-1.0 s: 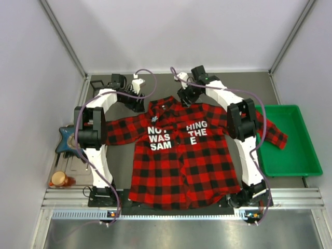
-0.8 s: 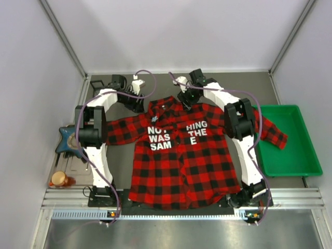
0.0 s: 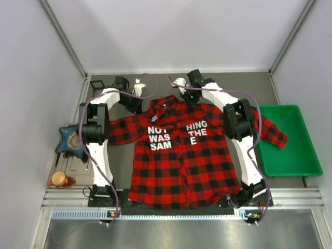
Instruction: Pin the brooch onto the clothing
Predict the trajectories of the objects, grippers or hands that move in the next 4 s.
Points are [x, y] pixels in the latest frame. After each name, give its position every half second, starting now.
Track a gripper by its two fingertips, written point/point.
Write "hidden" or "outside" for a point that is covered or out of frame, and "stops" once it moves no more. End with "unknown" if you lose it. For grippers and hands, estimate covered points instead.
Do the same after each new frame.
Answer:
red and black plaid shirt: [184, 151] [184, 146] [185, 140] stops
light blue leaf brooch: [155, 119] [156, 114] [159, 108] stops
robot's left gripper: [142, 114]/[143, 115] [140, 105]/[140, 105] [135, 99]/[135, 99] [129, 97]/[135, 100] [127, 108]/[134, 111] [124, 117]/[129, 119] [119, 116]/[126, 118] [110, 76]/[126, 81] [134, 88]/[150, 95]
robot's right gripper: [189, 106]/[189, 106] [202, 96]/[202, 96] [205, 92]/[205, 92] [200, 92]/[210, 83] [207, 100]/[216, 93] [224, 119]/[230, 116] [227, 116]/[236, 112] [226, 80]/[242, 73] [217, 102]/[232, 94]

